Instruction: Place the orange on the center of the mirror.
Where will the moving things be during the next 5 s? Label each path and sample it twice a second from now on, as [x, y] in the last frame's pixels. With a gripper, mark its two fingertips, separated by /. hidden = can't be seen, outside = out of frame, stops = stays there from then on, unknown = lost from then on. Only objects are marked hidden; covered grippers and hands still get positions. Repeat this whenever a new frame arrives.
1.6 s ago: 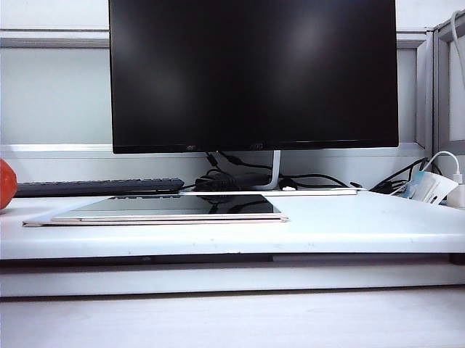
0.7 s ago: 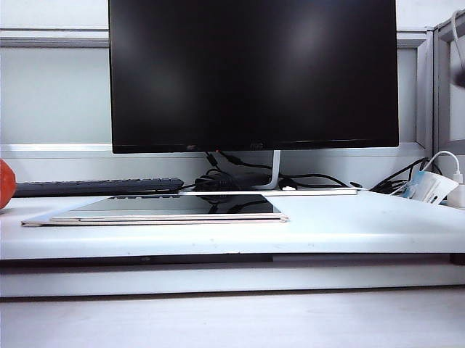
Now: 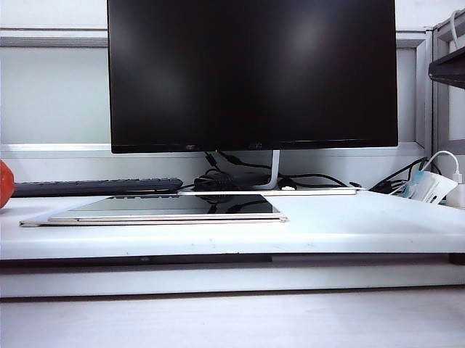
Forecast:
orange: [1, 184] [1, 184] [1, 184] [1, 184] [24, 160] [133, 148] [170, 171] [172, 174] [177, 175] stops
robot's left gripper: outside outside outside/[16, 141] outside/[16, 169] outside/[23, 156] [162, 128]/[190, 119] [161, 175]/[190, 165] [162, 175]/[191, 164] [170, 170]/[200, 154] [166, 163]/[202, 144] [165, 99]/[200, 76]
robot's right gripper: [433, 71]/[433, 71] [434, 81]/[434, 81] [434, 81]/[434, 81] [435, 82]/[435, 82] [439, 85]/[439, 85] [441, 86]/[441, 86] [441, 84]/[441, 84] [444, 108]/[444, 108] stops

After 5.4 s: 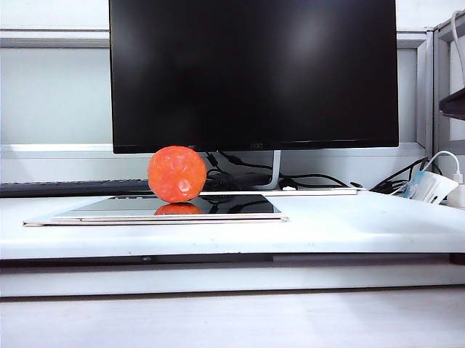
robot's right gripper: [446, 108]/[446, 108] outside outside outside outside outside outside outside outside outside outside

